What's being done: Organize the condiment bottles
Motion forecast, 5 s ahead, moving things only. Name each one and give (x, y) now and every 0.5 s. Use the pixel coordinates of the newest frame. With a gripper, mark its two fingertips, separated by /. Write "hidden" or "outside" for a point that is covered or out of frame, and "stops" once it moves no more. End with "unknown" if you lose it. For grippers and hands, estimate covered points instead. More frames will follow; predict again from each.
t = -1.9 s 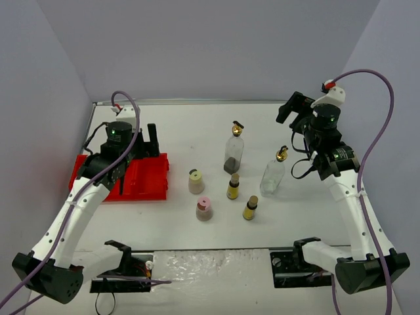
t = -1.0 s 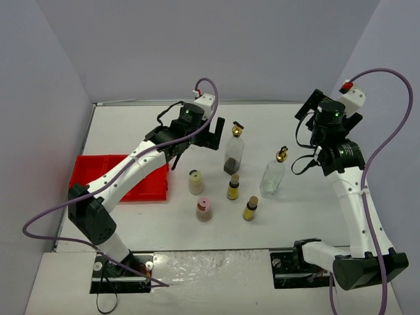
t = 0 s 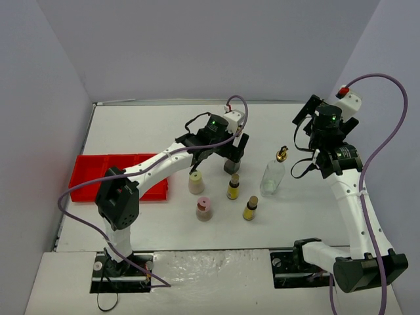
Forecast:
glass bottle with dark contents: (234, 151) (234, 151) (234, 150) hidden hidden hidden (81, 144) (82, 153) (84, 153) (84, 153) hidden
robot's left gripper: (224, 145)/(244, 155) (231, 143)/(244, 151) (232, 144)/(243, 151) (214, 122)/(227, 129) (105, 126)/(121, 125) (81, 148)/(97, 143) (70, 145)/(84, 138) (71, 154)/(83, 145) (73, 154)/(87, 142) (73, 156)/(92, 141) (78, 157)/(101, 142)
robot's right gripper: (304, 114)/(330, 128) (304, 115)/(329, 129) (303, 116)/(328, 130) (302, 118)/(327, 132) (297, 120)/(322, 133) (283, 129)/(307, 139) (279, 127)/(302, 137) stops

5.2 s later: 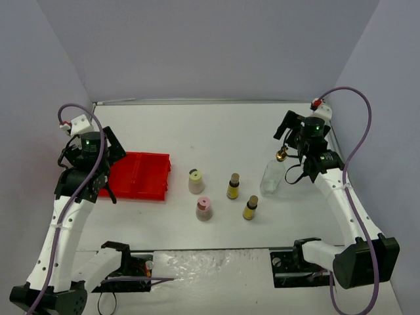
clear glass bottle with gold spout: (273, 175) (273, 175) (273, 175) (273, 175) (273, 175) (273, 175) (273, 174) (267, 165) (252, 142) hidden hidden
robot's left gripper: (90, 161)/(115, 148) (159, 143)/(184, 143) (235, 145)/(256, 157) (257, 156)/(270, 175) (266, 164)/(276, 182) (274, 159)/(283, 178) (280, 167)/(285, 178) (270, 162)/(277, 173) (254, 137)/(263, 148) (180, 98)/(196, 103) (103, 135)/(121, 132)
robot's right gripper: (279, 129)/(303, 138) (291, 125)/(315, 137) (314, 125)/(337, 141) (316, 124)/(340, 140) (315, 125)/(338, 141) (314, 125)/(338, 141) (315, 125)/(339, 142) (322, 124)/(345, 142) (322, 125)/(345, 143) (314, 129)/(337, 146) (301, 133)/(323, 148)

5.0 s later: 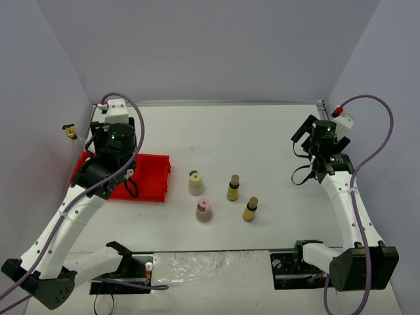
clear glass bottle with gold spout: hidden hidden hidden (83, 159) (84, 161) (84, 161) hidden hidden (87, 167) stops
robot's left gripper: (103, 135)/(121, 132) (78, 159)/(94, 151) (60, 171)/(73, 160) (68, 159)/(80, 149) (70, 158)/(82, 149) (73, 164)/(85, 155) (75, 166)/(86, 157) (73, 171)/(89, 156) (71, 163)/(92, 147) (90, 175)/(115, 162) (140, 171)/(164, 166)
robot's right gripper: (301, 133)/(323, 148) (292, 132)/(314, 145) (289, 133)/(311, 146) (289, 132)/(310, 145) (287, 135)/(309, 148) (287, 136)/(308, 149) (287, 136)/(308, 148) (286, 136)/(307, 148) (284, 135)/(305, 148) stops

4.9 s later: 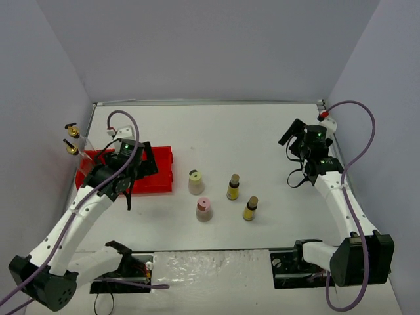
shaker with yellow lid: (196, 182) (196, 182) (196, 182) hidden hidden hidden (121, 149) (125, 157) stops
robot's left gripper: (127, 171)/(152, 165) (178, 171)/(200, 174) (188, 173)/(209, 178) (191, 180)/(201, 182) (187, 167)/(197, 169) (132, 144)/(143, 141) (116, 155)/(126, 150) (122, 162)/(132, 158) (119, 164)/(135, 157) (114, 162)/(134, 153) (165, 169)/(186, 171)

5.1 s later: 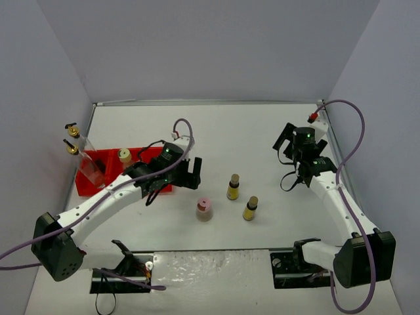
shaker with pink lid: (204, 209) (204, 209) (204, 209) (204, 209) (204, 209) hidden hidden (124, 171) (126, 171) stops
robot's left gripper: (179, 175)/(199, 180) (196, 188)/(215, 198) (194, 193)/(213, 203) (194, 203)/(211, 213) (198, 204)/(207, 209) (155, 160)/(168, 160) (117, 171)/(129, 168) (120, 176)/(131, 172) (124, 176)/(134, 172) (120, 180)/(136, 174) (117, 180)/(136, 172)

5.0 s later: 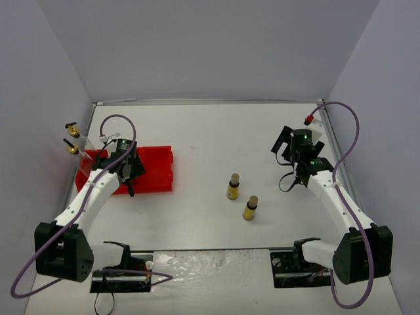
small yellow-label bottle: (233, 187) (233, 187) (233, 187) (233, 187) (232, 185) (228, 176) hidden (148, 151) (156, 154) stops
robot's left gripper: (117, 180)/(136, 172) (162, 169)/(184, 172) (214, 166)/(232, 176) (226, 175)/(242, 186) (232, 184)/(239, 188) (224, 175)/(232, 179) (146, 137)/(156, 136) (144, 152)/(153, 150) (152, 154)/(161, 152) (151, 152)/(165, 150) (147, 152)/(166, 150)

